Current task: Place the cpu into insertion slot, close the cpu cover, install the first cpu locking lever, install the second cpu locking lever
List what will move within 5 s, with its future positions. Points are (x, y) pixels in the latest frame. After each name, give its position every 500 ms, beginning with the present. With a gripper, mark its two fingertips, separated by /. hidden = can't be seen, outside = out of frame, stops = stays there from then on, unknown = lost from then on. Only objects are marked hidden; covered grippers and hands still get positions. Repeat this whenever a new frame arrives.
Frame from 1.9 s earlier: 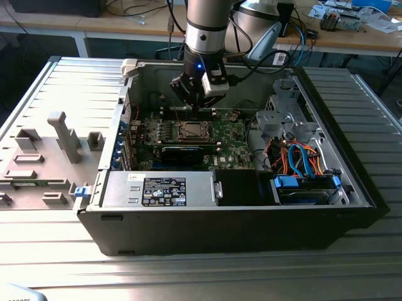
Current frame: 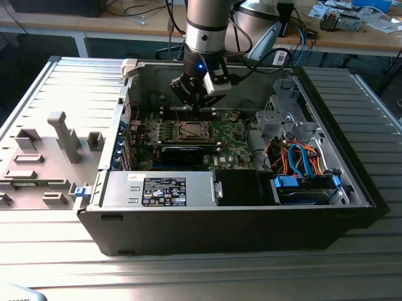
gripper: (195, 121)/(195, 121) (195, 121)/(195, 121) (195, 121)/(195, 121) (195, 121)/(195, 121) (195, 120)/(195, 120) (195, 120)/(195, 120) (195, 120)/(195, 120) (195, 120)/(195, 120) (193, 120)/(193, 120) (189, 120)/(188, 120) (186, 120)/(185, 120)

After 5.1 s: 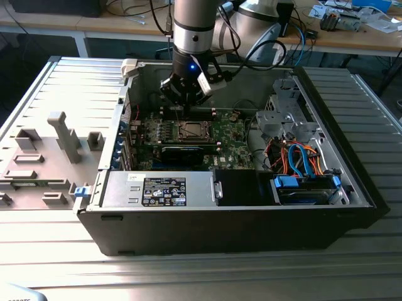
gripper: (185, 120)/(185, 120) (182, 120)/(182, 120) (181, 120)/(181, 120) (179, 120)/(178, 120) (175, 120)/(174, 120) (172, 119)/(172, 119) (170, 116)/(169, 116) (168, 114)/(168, 114) (168, 111)/(167, 111) (169, 109)/(168, 109) (171, 109)/(171, 109)

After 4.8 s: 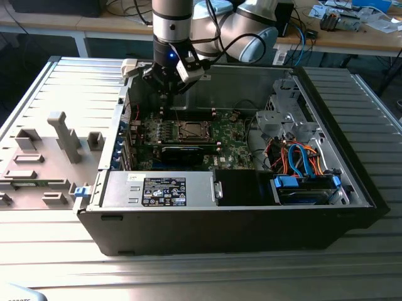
metal CPU locking lever: (177, 116) (178, 115) (183, 114) (189, 115) (190, 115) (190, 115) (190, 116) (190, 116) stops
gripper: (170, 109)/(170, 109) (173, 109)/(173, 109) (177, 110)/(177, 110) (179, 111)/(179, 111) (180, 113)/(180, 113) (181, 115)/(181, 115) (181, 117)/(181, 117) (182, 118)/(182, 118) (184, 120)/(184, 120) (186, 121)/(185, 121) (189, 122)/(188, 122)

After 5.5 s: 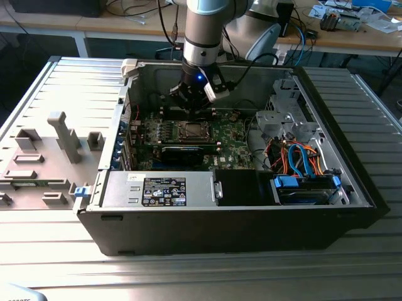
gripper: (191, 122)/(191, 122) (193, 123)/(193, 123) (195, 124)/(195, 124) (197, 124)/(197, 124) (198, 124)/(198, 124) (198, 122)/(198, 122) (199, 120)/(198, 120) (199, 124)/(199, 124) (199, 127)/(199, 127) (199, 129)/(199, 129) (200, 131)/(199, 131)

